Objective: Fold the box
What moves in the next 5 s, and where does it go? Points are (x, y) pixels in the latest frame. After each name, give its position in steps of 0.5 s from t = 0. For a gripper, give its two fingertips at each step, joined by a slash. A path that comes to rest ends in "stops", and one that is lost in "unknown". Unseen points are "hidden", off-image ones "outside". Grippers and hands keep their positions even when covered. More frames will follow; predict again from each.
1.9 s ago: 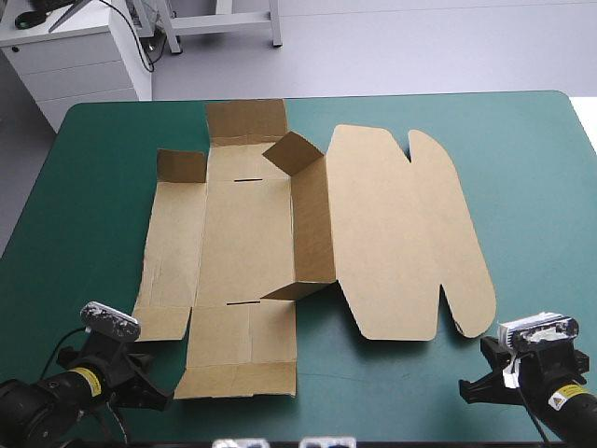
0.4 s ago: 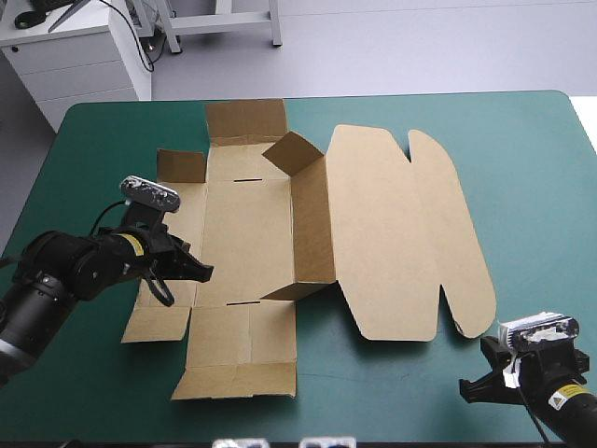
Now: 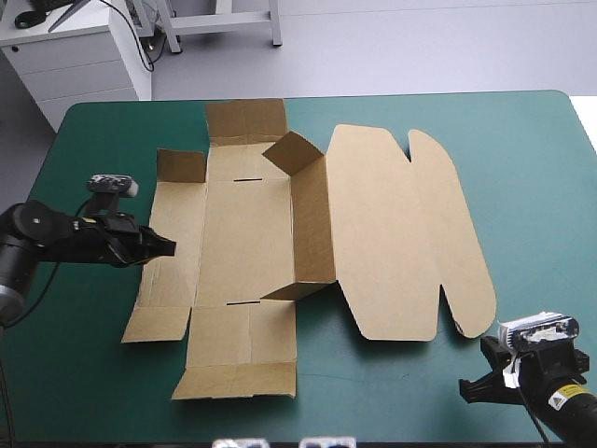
brown cardboard box: (313, 245) (313, 245) (313, 245) (313, 245) (313, 245) (313, 245) (316, 244) (319, 227) (330, 217) (357, 233) (348, 249)
left gripper: (166, 242)/(166, 245) (95, 238)/(95, 243) (88, 249)/(90, 262) (117, 275)/(92, 293) (146, 277)/(123, 293) (177, 272)/(155, 289) (178, 276)/(175, 281) (184, 227)/(180, 230) (198, 185)/(195, 187) (238, 174)/(236, 172) (253, 170)/(251, 166)

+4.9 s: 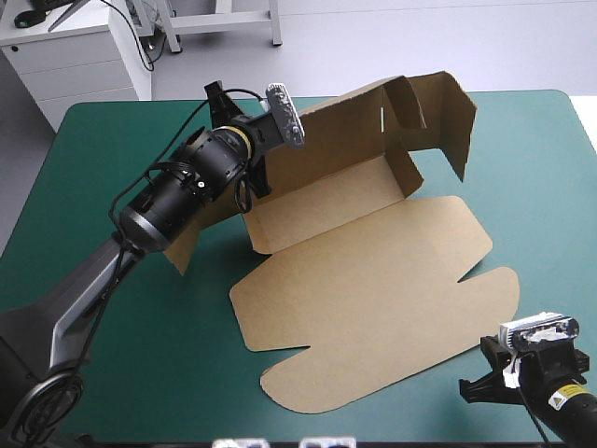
brown cardboard box: (350, 241) (341, 273) (338, 290) (333, 296) (331, 299) (329, 295) (326, 292) (326, 292) (324, 292) (319, 293) (317, 293)
left gripper: (251, 164)/(248, 161) (260, 190)/(259, 185) (255, 205)/(254, 200) (257, 211)/(257, 207) (259, 213)/(259, 208) (256, 208)/(256, 203) (254, 203)/(253, 199) stops
right gripper: (481, 343)/(484, 338) (481, 343)/(484, 338) (481, 343)/(484, 338) (481, 343)/(484, 338) (480, 343)/(483, 337) (480, 297)/(483, 290) (477, 236)/(480, 229) (460, 146)/(463, 142) (440, 169)/(442, 165) (427, 192)/(429, 187) (416, 209)/(416, 203)

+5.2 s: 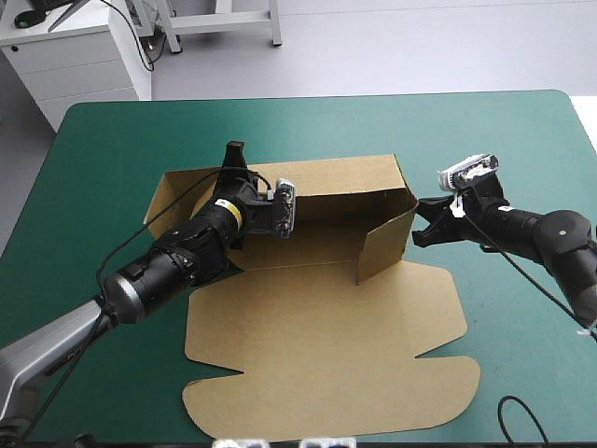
brown cardboard box: (317, 293) (317, 293) (317, 293) (316, 294) (314, 296) (313, 296) (329, 302) (332, 304) (336, 304) (346, 308) (349, 305)
left gripper: (250, 208)/(249, 203) (250, 208)/(249, 203) (250, 208)/(249, 204) (249, 210)/(248, 205) (247, 212)/(246, 208) (248, 234)/(247, 190) (264, 264)/(260, 200) (261, 275)/(255, 209) (210, 227)/(185, 175) (79, 179)/(80, 169) (82, 191)/(82, 183)
right gripper: (416, 207)/(417, 201) (413, 211)/(414, 205) (395, 233)/(396, 228) (368, 231)/(369, 226) (381, 216)/(383, 211) (385, 211)/(388, 206) (384, 209)/(389, 204) (384, 209)/(389, 203) (388, 209)/(392, 204) (399, 213)/(403, 208) (408, 205)/(412, 200)

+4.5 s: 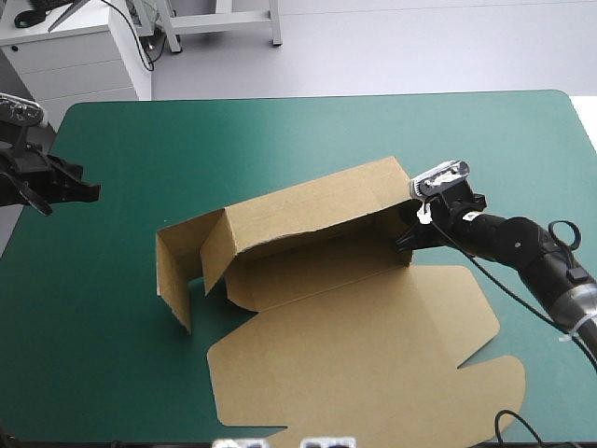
brown cardboard box: (346, 308) (349, 305) (351, 303) (355, 295) (352, 298) (348, 304) (348, 303) (347, 302) (346, 300) (375, 263) (385, 245)
left gripper: (79, 178)/(80, 168) (82, 191)/(82, 183) (84, 203)/(83, 197) (88, 205)/(87, 200) (89, 201)/(89, 196) (88, 199)/(88, 195) (89, 201)/(89, 196) (91, 204)/(91, 199) (93, 207)/(93, 203) (99, 201)/(99, 197) (141, 193)/(141, 188)
right gripper: (398, 214)/(403, 208) (407, 205)/(412, 200) (416, 197)/(421, 193) (414, 184)/(419, 181) (402, 189)/(408, 186) (399, 192)/(406, 190) (402, 196)/(408, 193) (404, 208)/(410, 206) (406, 221)/(413, 218) (460, 187)/(466, 184) (485, 167)/(490, 164)

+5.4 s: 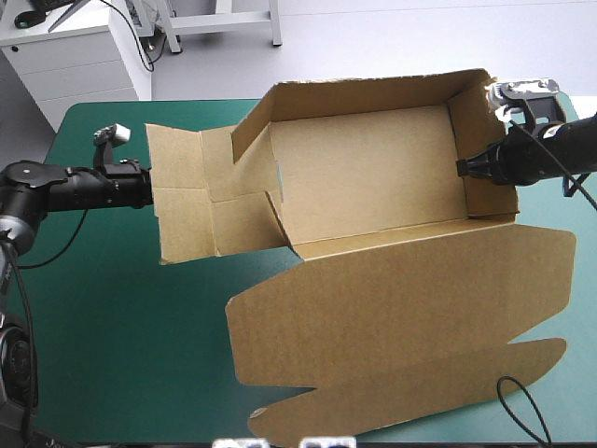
brown cardboard box: (380, 245) (393, 244) (406, 242) (412, 239) (397, 235) (378, 228) (365, 227) (354, 228) (342, 229) (335, 251) (329, 280)
left gripper: (191, 186)/(191, 182) (219, 177)/(219, 173) (247, 169)/(247, 164) (276, 164)/(276, 158) (286, 170)/(286, 164) (281, 169)/(281, 163) (272, 167)/(271, 162) (263, 166)/(259, 161) (253, 165)/(248, 161) (249, 177)/(243, 173) (247, 193)/(239, 189)
right gripper: (481, 166)/(487, 163) (486, 165)/(491, 163) (490, 165)/(496, 162) (489, 163)/(495, 161) (468, 162)/(473, 160) (451, 159)/(457, 156) (440, 158)/(446, 155) (431, 158)/(436, 155) (421, 158)/(427, 155) (408, 178)/(415, 175) (394, 204)/(404, 201)

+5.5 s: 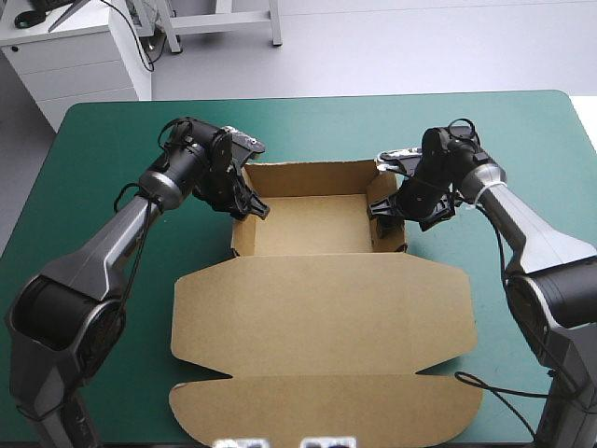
brown cardboard box: (323, 309) (323, 309) (323, 309) (323, 309) (323, 309) (360, 292) (405, 271) (450, 250) (467, 249) (485, 249) (502, 248)
left gripper: (244, 210)/(236, 205) (242, 195)/(225, 184) (196, 173)/(192, 166) (126, 190)/(125, 184) (120, 291)/(119, 286) (123, 327)/(122, 322) (126, 345)/(125, 340) (128, 362)/(127, 357) (127, 361)/(126, 356) stops
right gripper: (381, 231)/(392, 228) (383, 221)/(394, 217) (383, 220)/(394, 216) (383, 219)/(394, 216) (383, 224)/(394, 220) (425, 217)/(435, 214) (477, 207)/(487, 205) (528, 197)/(537, 196) (546, 182)/(557, 186) (565, 167)/(577, 176) (583, 153)/(595, 166)

